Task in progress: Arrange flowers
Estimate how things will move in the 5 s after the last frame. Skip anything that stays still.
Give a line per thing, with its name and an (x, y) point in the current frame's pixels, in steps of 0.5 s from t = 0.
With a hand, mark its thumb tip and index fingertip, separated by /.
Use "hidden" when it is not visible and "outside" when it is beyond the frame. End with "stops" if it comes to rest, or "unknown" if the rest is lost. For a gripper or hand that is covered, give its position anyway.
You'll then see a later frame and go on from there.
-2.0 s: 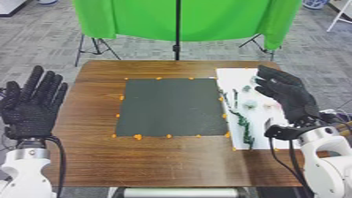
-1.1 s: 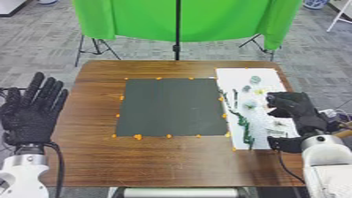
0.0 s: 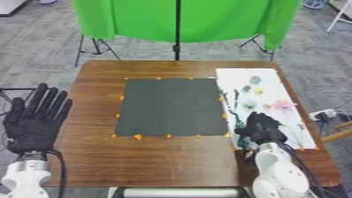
leafy green sprig: (241, 132) (239, 136) (226, 123) (180, 115) (146, 116) (142, 119) stops
branched stem with green buds: (287, 134) (287, 134) (287, 134) (287, 134) (287, 134) (287, 134) (287, 134) (287, 134) (287, 134) (287, 133) (274, 125)
left hand: (18, 99)/(43, 85) (19, 100)/(44, 86) (17, 101)/(42, 87) (16, 102)/(41, 87) (22, 97)/(46, 83) (26, 95)/(49, 82) (26, 95)/(49, 82) (17, 101)/(38, 84) (17, 105)/(38, 89) (19, 108)/(40, 93) (21, 110)/(41, 96)
right hand: (235, 131)/(248, 119) (239, 132)/(246, 123) (227, 117)/(233, 108) (179, 106)/(186, 98) (145, 108)/(150, 100) (141, 109)/(149, 101) (146, 109)/(153, 99) (218, 101)/(224, 91) (296, 118)/(313, 113) (286, 135)/(299, 127) (278, 128)/(281, 123)

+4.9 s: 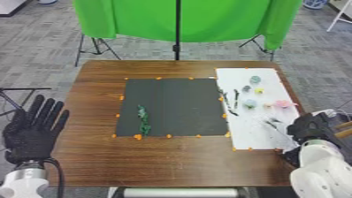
branched stem with green buds: (284, 130) (233, 106) (181, 108) (163, 120) stops
long dark twig: (227, 103) (227, 103) (227, 103) (227, 103) (227, 103) (227, 103) (227, 103) (227, 103) (226, 105) (219, 114) (198, 122)
short dark twig: (236, 99) hidden (236, 99) (236, 99) (236, 99) (236, 99) (236, 99) hidden hidden (224, 112) (205, 118)
pale blue rose: (250, 105) hidden (250, 105) (250, 105) hidden hidden hidden hidden hidden hidden (259, 108)
left hand: (20, 110)/(40, 96) (23, 110)/(43, 97) (32, 102)/(53, 90) (38, 101)/(59, 90) (37, 104)/(59, 93) (36, 109)/(57, 96) (35, 111)/(57, 99) (38, 111)/(59, 99) (39, 111)/(60, 99) stops
right hand: (288, 133)/(291, 127) (237, 111)/(241, 105) (185, 109)/(190, 101) (167, 122)/(173, 114) (187, 118)/(195, 109) (214, 108)/(224, 99) (233, 99)/(244, 91) (229, 100)/(236, 93) (228, 99)/(233, 91) (225, 105)/(230, 101) (205, 113)/(210, 110)

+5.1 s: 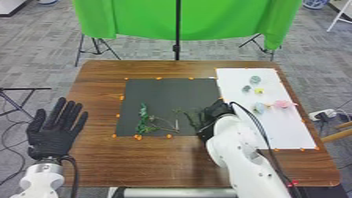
right hand: (200, 115)/(206, 111) (198, 115)/(203, 109) (194, 115)/(199, 109) (186, 117)/(194, 110) (173, 121)/(182, 113) (163, 128)/(172, 119) (158, 136)/(167, 126) (154, 138)/(163, 127) (154, 139)/(163, 127) (149, 140)/(155, 127) (136, 141)/(140, 128)

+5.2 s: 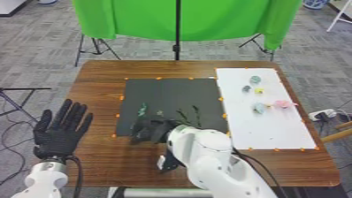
right hand: (131, 142)/(134, 129) (125, 143)/(128, 128) (123, 140)/(126, 124) (134, 126)/(137, 111) (144, 112)/(148, 98) (235, 99)/(241, 89) (256, 106)/(265, 95) (252, 108)/(260, 98) (246, 109)/(253, 99) (233, 109)/(238, 101) (189, 112)/(191, 101)

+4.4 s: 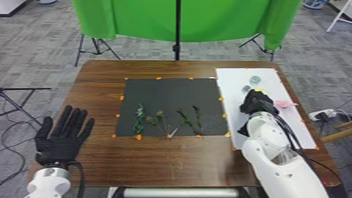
small peach flower: hidden hidden hidden (268, 106) (268, 106) (268, 106) hidden (268, 106) hidden (244, 84) hidden
left hand: (48, 118)/(69, 107) (48, 114)/(69, 103) (49, 111)/(70, 100) (50, 108)/(70, 98) (50, 107)/(71, 97) (46, 114)/(67, 103) (42, 116)/(63, 105) (44, 116)/(64, 105) (45, 117)/(65, 107) (45, 119)/(65, 108) (50, 114)/(71, 104)
right hand: (241, 109)/(247, 101) (198, 111)/(200, 101) (154, 114)/(153, 101) (127, 117)/(124, 102) (123, 122)/(122, 105) (182, 88)/(191, 71) (261, 107)/(271, 93) (265, 112)/(269, 103) (259, 105)/(263, 99) (227, 86)/(230, 79) (165, 87)/(164, 80)

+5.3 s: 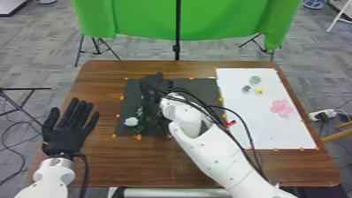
small peach flower: (145, 97) hidden (147, 105) stops
large pink flower: (282, 108) (282, 108) (282, 108) hidden (282, 108) (270, 104) (223, 99) (160, 104) (155, 118) stops
left hand: (55, 108)/(75, 98) (55, 110)/(75, 100) (54, 112)/(74, 102) (49, 116)/(69, 106) (46, 117)/(67, 106) (47, 119)/(67, 108) (48, 119)/(69, 109) (51, 117)/(71, 107) stops
right hand: (145, 99)/(142, 91) (142, 105)/(140, 95) (136, 96)/(137, 82) (227, 85)/(232, 69) (274, 111)/(282, 99) (267, 107)/(272, 98) (225, 101)/(227, 93) (162, 104)/(161, 95) (155, 118)/(153, 108) (157, 115)/(156, 103) (157, 109)/(158, 97)

